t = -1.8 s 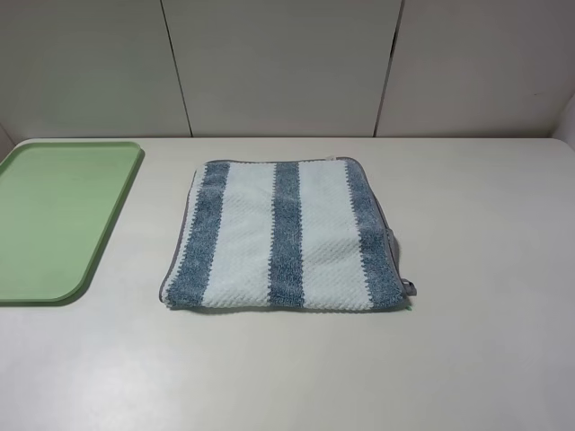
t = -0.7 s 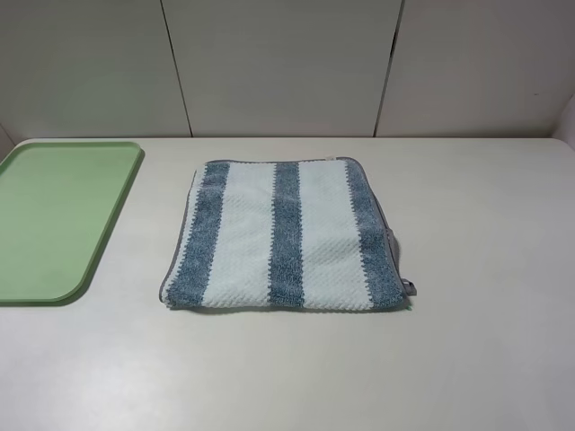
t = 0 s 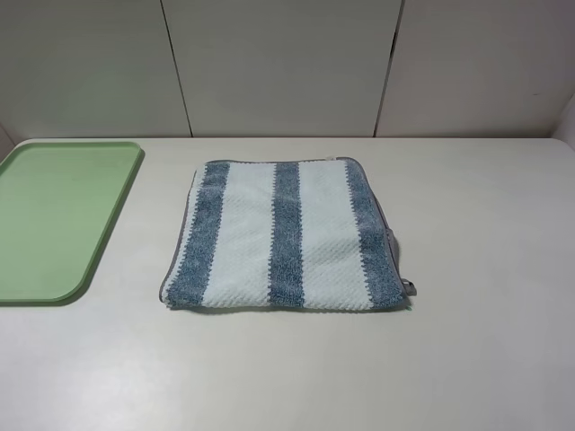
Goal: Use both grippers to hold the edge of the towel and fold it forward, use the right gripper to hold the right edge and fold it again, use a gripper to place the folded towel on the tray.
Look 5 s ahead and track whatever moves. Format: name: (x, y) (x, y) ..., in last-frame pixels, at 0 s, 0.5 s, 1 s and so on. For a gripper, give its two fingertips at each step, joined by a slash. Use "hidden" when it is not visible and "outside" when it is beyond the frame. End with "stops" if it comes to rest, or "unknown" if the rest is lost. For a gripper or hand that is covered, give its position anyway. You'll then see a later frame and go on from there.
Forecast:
left gripper: outside outside outside (87, 271)/(35, 280) (134, 318)/(83, 322) (156, 325)/(117, 333) (171, 310)/(145, 326) (186, 295)/(174, 319) (190, 289)/(183, 317) (188, 288)/(181, 318) (188, 291)/(181, 322)
right gripper: outside outside (533, 141)/(556, 130) (419, 205)/(455, 183) (371, 247)/(402, 217) (365, 257)/(390, 225) (362, 265)/(383, 233) (359, 274)/(376, 241) (359, 288)/(373, 253) (362, 305)/(372, 267) (362, 314)/(371, 274)

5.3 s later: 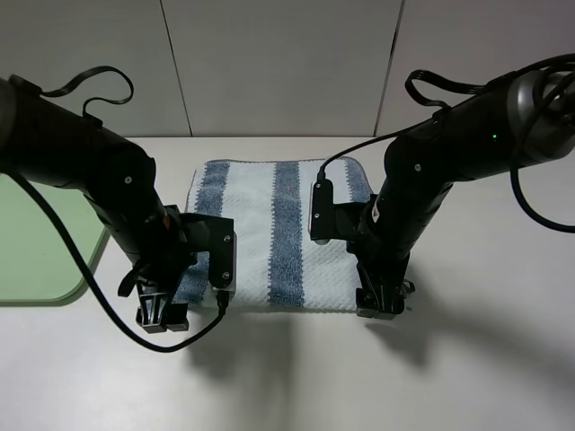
blue and white striped towel: (286, 236) (286, 236) (286, 236) (286, 237) (287, 240) (287, 243) (289, 250) (293, 262) (296, 265) (295, 263) (293, 260)
left gripper: (189, 295)/(182, 327) (194, 293)/(188, 323) (195, 296)/(189, 329) (194, 299)/(190, 328) (193, 299)/(190, 319) (192, 300)/(190, 311) (194, 307)/(192, 312) (195, 323)/(193, 328) (183, 323)/(180, 328) (175, 309)/(172, 314) (171, 282)/(168, 286)
right gripper: (361, 313)/(370, 274) (362, 322)/(370, 283) (363, 326)/(370, 288) (364, 324)/(370, 291) (365, 314)/(370, 292) (367, 305)/(370, 294) (373, 302)/(375, 297) (387, 307)/(388, 303) (398, 303)/(400, 299) (403, 291)/(406, 287) (400, 266)/(403, 262)

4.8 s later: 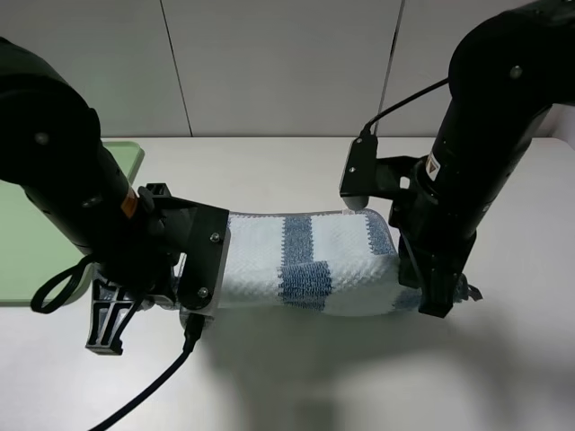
left gripper: (171, 301)/(167, 305) (172, 253)/(169, 258) (177, 237)/(174, 242) (191, 224)/(188, 229) (199, 227)/(196, 232) (199, 223)/(198, 237) (194, 214)/(196, 244) (180, 206)/(192, 239) (167, 207)/(192, 231) (160, 210)/(190, 232) (149, 215)/(180, 238)
right gripper: (407, 284)/(410, 279) (390, 240)/(392, 235) (375, 224)/(377, 220) (362, 228)/(364, 223) (356, 228)/(359, 224) (352, 232)/(358, 218) (348, 238)/(360, 209) (345, 236)/(366, 201) (344, 230)/(374, 199) (346, 230)/(381, 200) (350, 235)/(391, 203)

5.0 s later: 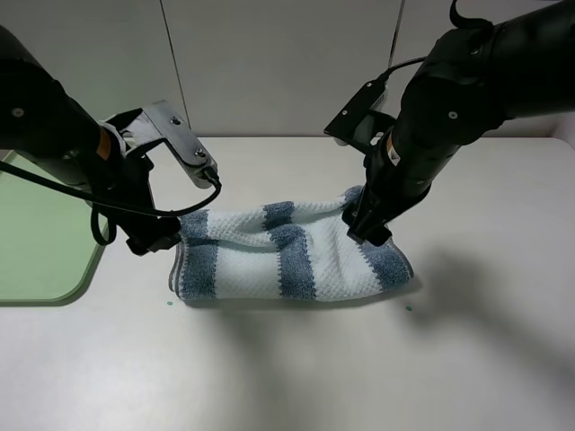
left gripper: (148, 215)/(180, 239) (102, 187)/(142, 202) (76, 181)/(117, 185) (73, 178)/(113, 181) (78, 171)/(118, 173) (84, 165)/(125, 165) stops
right gripper: (350, 235)/(392, 203) (356, 248)/(412, 210) (351, 247)/(416, 222) (337, 266)/(399, 247) (329, 260)/(391, 243) (333, 259)/(394, 243) (334, 272)/(393, 256) (339, 267)/(399, 254) (354, 259)/(415, 251) (353, 259)/(413, 252) (355, 262)/(403, 257)

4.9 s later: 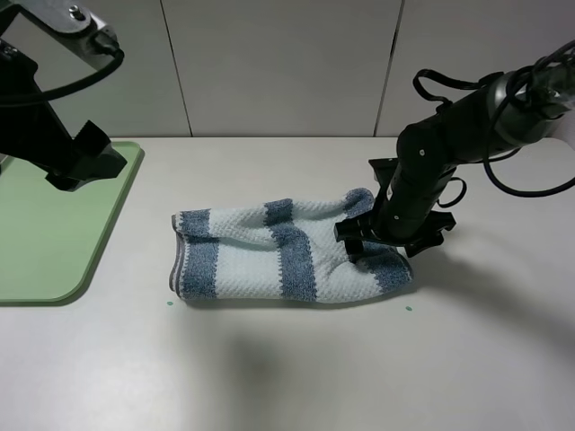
blue and white striped towel: (290, 251) (299, 249) (333, 249) (367, 249) (369, 245) (362, 240) (352, 238) (327, 243) (303, 249) (288, 251) (287, 248)
right gripper: (352, 263)/(409, 257) (371, 257)/(377, 256) (403, 250)/(409, 249) (436, 244)/(442, 242) (429, 229)/(435, 227) (412, 212)/(418, 210) (389, 203)/(395, 201) (348, 218)/(354, 217) (306, 232)/(312, 232) (267, 241)/(286, 242) (223, 237)/(294, 238)

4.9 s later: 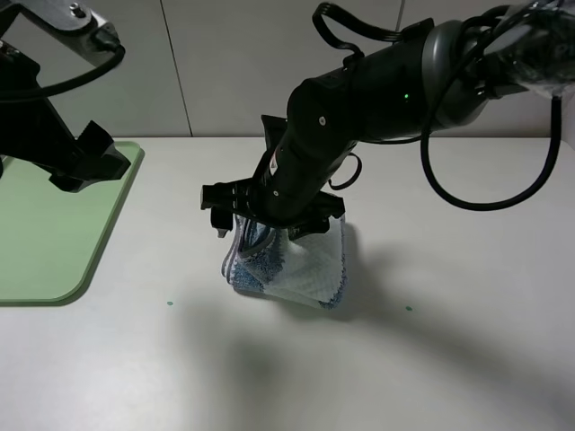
right gripper: (221, 237)/(292, 240) (232, 237)/(304, 226) (250, 219)/(323, 201) (276, 212)/(350, 187) (347, 225)/(417, 205) (439, 240)/(503, 232) outside outside outside outside outside

